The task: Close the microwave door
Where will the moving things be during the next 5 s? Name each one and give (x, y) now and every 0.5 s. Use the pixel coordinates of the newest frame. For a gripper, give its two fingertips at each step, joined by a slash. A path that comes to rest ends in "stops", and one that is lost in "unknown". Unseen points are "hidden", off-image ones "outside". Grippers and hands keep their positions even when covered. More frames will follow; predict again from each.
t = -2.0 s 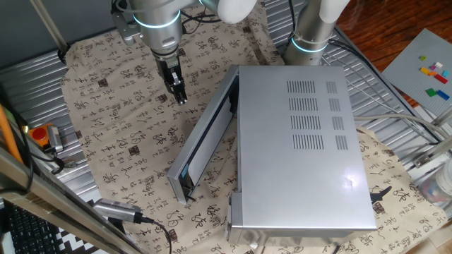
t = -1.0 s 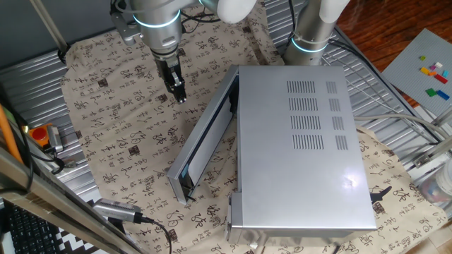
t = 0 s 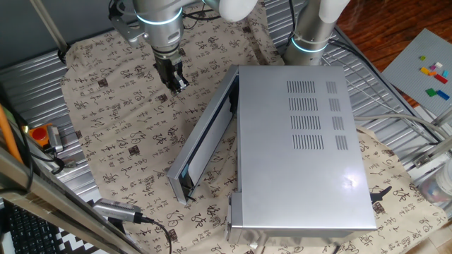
gripper: (175, 94)/(175, 94) (175, 94)/(175, 94) (175, 94)/(175, 94) (174, 93)/(174, 93) (172, 92)/(172, 92) (173, 91)/(173, 91) (173, 91)/(173, 91) (172, 92)/(172, 92) (176, 100)/(176, 100) (185, 111)/(185, 111) (189, 115)/(189, 115)

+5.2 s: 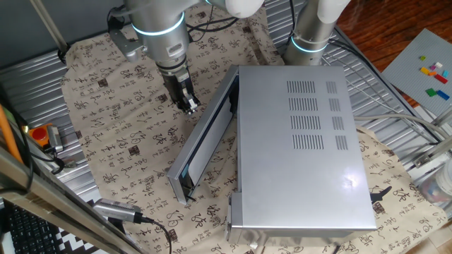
gripper: (189, 115)/(189, 115) (189, 114)/(189, 114) (189, 115)/(189, 115) (189, 115)/(189, 115) (189, 115)/(189, 115) (189, 114)/(189, 114) (188, 115)/(188, 115) (173, 125)/(173, 125) (165, 141)/(165, 141) (167, 151)/(167, 151) (174, 157)/(174, 157)

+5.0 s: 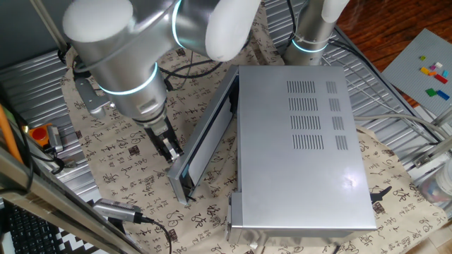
silver microwave door: (206, 140) (208, 141) (211, 142) (213, 143) (213, 143) (213, 143) (215, 143) (221, 144) (228, 145) (232, 145) (234, 145)
gripper: (174, 157)/(174, 157) (181, 161)/(181, 161) (188, 160)/(188, 160) (188, 160)/(188, 160) (188, 160)/(188, 160) (188, 160)/(188, 160) (191, 161)/(191, 161) (205, 166)/(205, 166) (216, 168)/(216, 168) (224, 170)/(224, 170) (227, 170)/(227, 170)

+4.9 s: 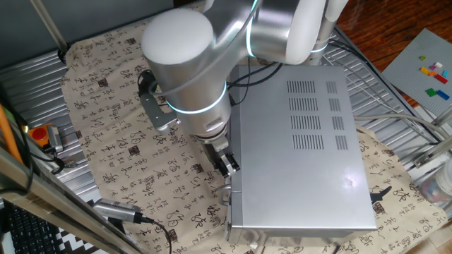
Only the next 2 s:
gripper: (227, 170)/(227, 170) (225, 169)/(225, 169) (209, 167)/(209, 167) (192, 164)/(192, 164) (192, 163)/(192, 163)

